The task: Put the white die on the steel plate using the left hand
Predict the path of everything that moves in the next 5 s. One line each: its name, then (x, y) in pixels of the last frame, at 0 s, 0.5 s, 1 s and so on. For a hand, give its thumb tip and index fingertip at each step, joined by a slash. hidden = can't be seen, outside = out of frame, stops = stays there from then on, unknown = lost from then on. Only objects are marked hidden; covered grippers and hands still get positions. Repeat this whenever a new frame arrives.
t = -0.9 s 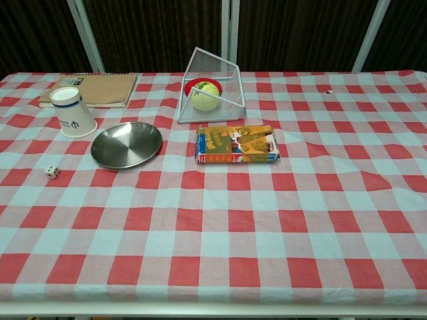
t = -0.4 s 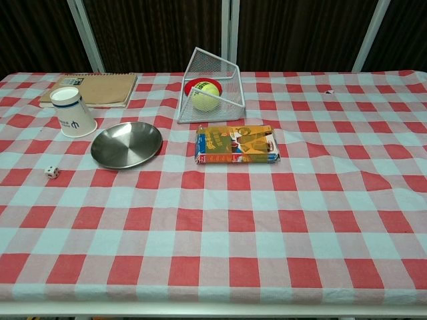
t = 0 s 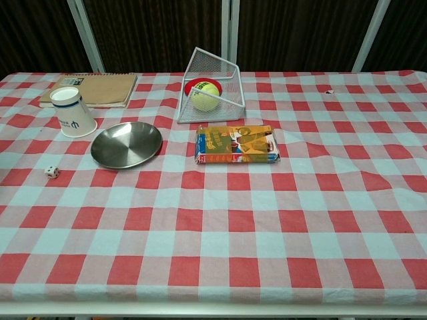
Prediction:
white die: (52, 173) (52, 173) (52, 173) (52, 172) (78, 146) (114, 148) (141, 152) stops
white paper cup: (73, 113) (73, 113) (73, 113) (73, 113) (73, 113) (73, 113) (73, 113) (73, 113) (73, 113) (71, 115) (72, 103)
left robot hand: outside (39, 167)/(55, 139) (49, 176)/(60, 158) (51, 176)/(56, 166) (79, 151)/(82, 142) (105, 147)/(112, 134) (85, 137)/(93, 113) (51, 113)/(48, 81) (69, 109)/(64, 78) (75, 108)/(69, 88) (77, 96)/(72, 76)

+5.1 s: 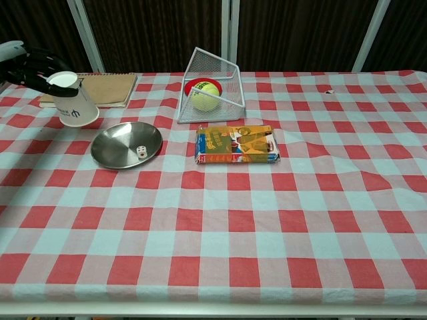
white paper cup: (73, 100) (125, 123) (134, 135) (121, 131) (126, 134) (121, 132) (124, 133) (122, 133) (124, 137) (121, 134) (121, 131)
round steel plate: (127, 145) (127, 145) (126, 145) (127, 145) (125, 144) (122, 143) (123, 144) (120, 143) (122, 144) (118, 142) (116, 143)
left robot hand: (77, 93)/(73, 73) (129, 117)/(129, 94) (140, 131)/(141, 108) (128, 126)/(127, 105) (133, 129)/(133, 108) (127, 127)/(127, 106) (129, 126)/(129, 106) (128, 128)/(128, 107) (130, 133)/(130, 111) (127, 129)/(126, 107) (125, 125)/(125, 104)

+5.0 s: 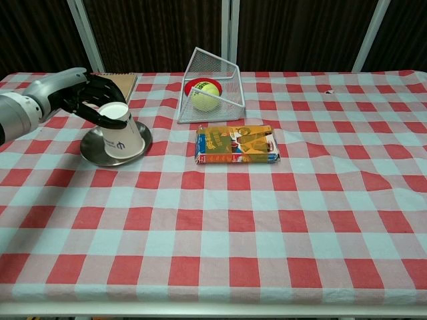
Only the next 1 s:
white paper cup: (121, 131) (75, 107) (51, 127)
round steel plate: (116, 143) (124, 147) (124, 147)
left robot hand: (125, 125)/(125, 104) (80, 101)/(76, 79) (55, 119)/(49, 79)

